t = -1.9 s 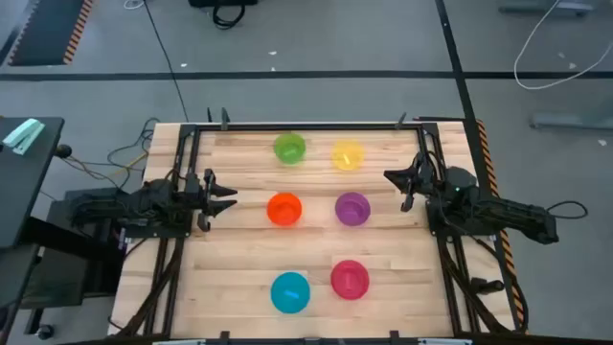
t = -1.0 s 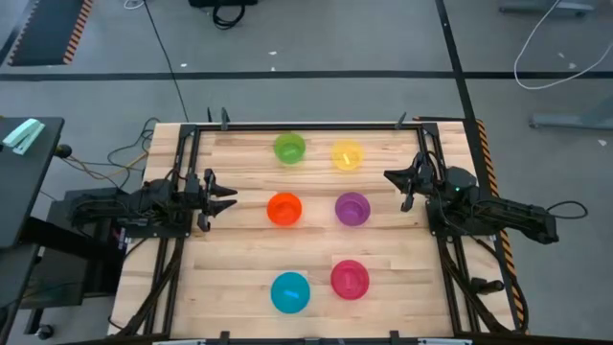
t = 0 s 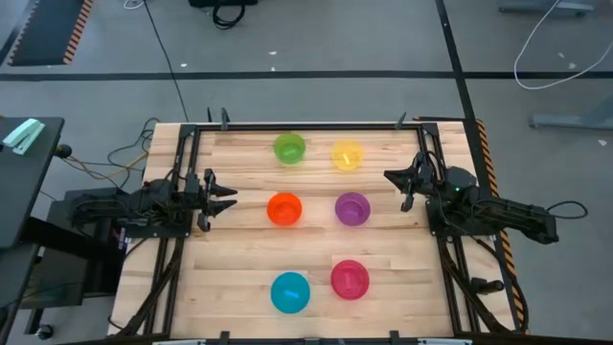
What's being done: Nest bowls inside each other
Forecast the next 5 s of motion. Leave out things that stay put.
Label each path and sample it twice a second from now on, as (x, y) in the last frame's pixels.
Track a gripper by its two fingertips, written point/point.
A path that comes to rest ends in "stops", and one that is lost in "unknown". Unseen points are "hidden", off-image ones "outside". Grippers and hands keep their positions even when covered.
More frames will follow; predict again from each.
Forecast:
robot's left gripper: (237, 192)/(237, 201) (237, 192)/(236, 200) (234, 188)/(233, 197) (229, 184)/(228, 193) (228, 179)/(228, 186) (228, 167)/(230, 174) (230, 170)/(232, 176) (232, 172)/(235, 179) stops
robot's right gripper: (384, 173)/(384, 171) (384, 173)/(384, 171) (384, 173)/(384, 171) (385, 171)/(385, 169) (393, 162)/(393, 160) (378, 145)/(381, 141) (369, 143)/(374, 139) (363, 147)/(368, 144) (357, 151)/(361, 147) (357, 157)/(362, 154) (358, 156)/(360, 155)

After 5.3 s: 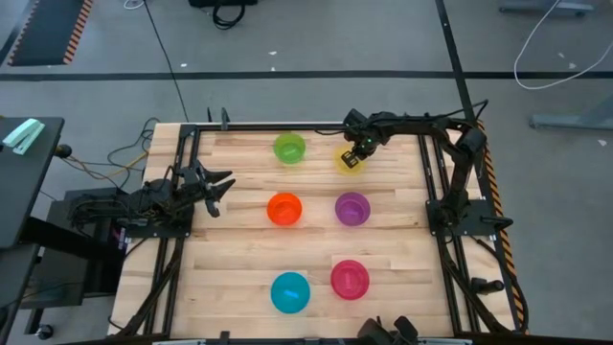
yellow bowl: (350, 160) (359, 161) (359, 188) (353, 204) (350, 207) stops
robot's left gripper: (232, 172)/(235, 180) (232, 172)/(235, 180) (232, 173)/(235, 180) (232, 172)/(235, 179) (233, 173)/(235, 179) (233, 175)/(236, 181) (233, 173)/(235, 180) (232, 171)/(234, 176) (231, 155)/(235, 159) (250, 147)/(255, 149) (265, 138)/(269, 140)
robot's right gripper: (359, 156)/(359, 156) (365, 150)/(365, 150) (366, 181)/(366, 181) (357, 195)/(357, 195) (356, 197)/(356, 197) (357, 199)/(359, 197) (358, 199)/(360, 195) (342, 180)/(345, 176) (340, 178)/(342, 174) (339, 186)/(341, 181) (334, 218)/(334, 212)

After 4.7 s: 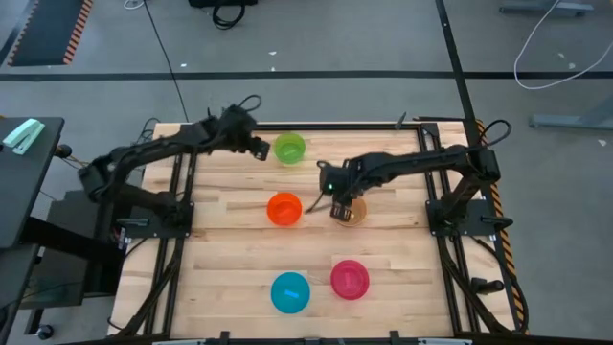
green bowl: (289, 148) (289, 148) (289, 148) (289, 148) (289, 148) (289, 150) (286, 156) (285, 169) (285, 185) (283, 196) (280, 204)
robot's left gripper: (261, 142)/(266, 145) (269, 142)/(273, 144) (276, 141)/(281, 143) (270, 139)/(276, 141) (274, 145)/(280, 147) (275, 148)/(280, 150) (278, 150)/(278, 150) (275, 157)/(276, 158) (277, 176)/(277, 176) (276, 197)/(276, 197) (272, 194)/(272, 194)
robot's right gripper: (336, 199)/(337, 194) (338, 224)/(339, 218) (350, 240)/(351, 233) (350, 239)/(352, 233) (350, 239)/(352, 233) (350, 239)/(352, 232) (351, 239)/(352, 232) (364, 236)/(366, 231) (372, 241)/(374, 235) (374, 249)/(376, 243) (374, 249)/(375, 244)

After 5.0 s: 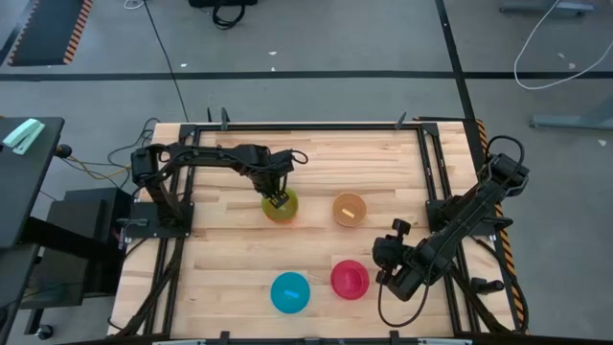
robot's left gripper: (272, 194)/(272, 194) (281, 198)/(283, 200) (280, 194)/(283, 197) (273, 193)/(276, 196) (270, 231)/(272, 236) (271, 253)/(273, 259) (273, 252)/(274, 258) stops
robot's right gripper: (374, 249)/(375, 244) (373, 249)/(374, 244) (372, 250)/(374, 244) (373, 251)/(375, 246) (371, 255)/(373, 249) (360, 265)/(362, 260) (364, 264)/(366, 259) (365, 273)/(368, 268) (365, 271)/(367, 268) (363, 265)/(363, 265) (356, 260)/(356, 260)

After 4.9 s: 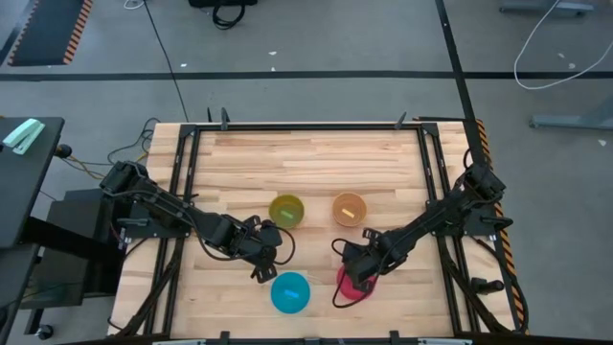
pink bowl: (356, 281) (349, 257) (345, 226) (343, 202) (347, 203) (351, 204) (350, 206) (346, 210) stops
robot's right gripper: (357, 264)/(358, 263) (352, 238)/(352, 238) (349, 196)/(349, 196) (350, 189)/(350, 189) (355, 194)/(355, 194) (358, 196)/(358, 196) (356, 199)/(358, 197) (352, 198)/(353, 196) (350, 196)/(351, 194) (357, 195)/(359, 193) (355, 197)/(357, 194)

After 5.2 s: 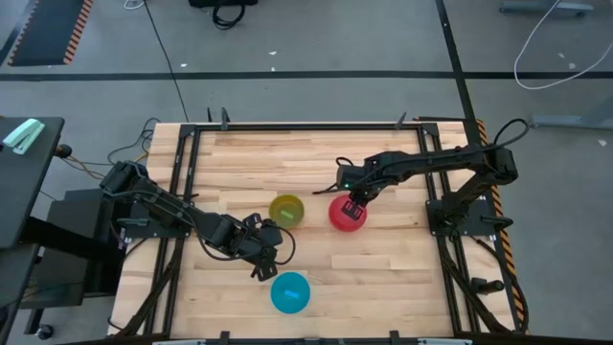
blue bowl: (290, 292) (290, 292) (290, 292) (290, 292) (290, 292) (290, 292) (289, 290) (286, 287) (285, 283) (288, 277) (292, 271)
robot's left gripper: (275, 246)/(277, 251) (276, 246)/(277, 251) (276, 246)/(277, 251) (275, 247)/(277, 252) (276, 270)/(277, 276) (278, 270)/(279, 277) (279, 274)/(280, 282) (282, 270)/(283, 275) (285, 267)/(285, 267) (287, 262)/(287, 262) (296, 252)/(296, 252)
robot's right gripper: (355, 199)/(356, 197) (351, 200)/(353, 198) (349, 203)/(350, 201) (350, 203)/(351, 200) (354, 230)/(355, 228) (357, 241)/(358, 238) (357, 240)/(358, 237) stops

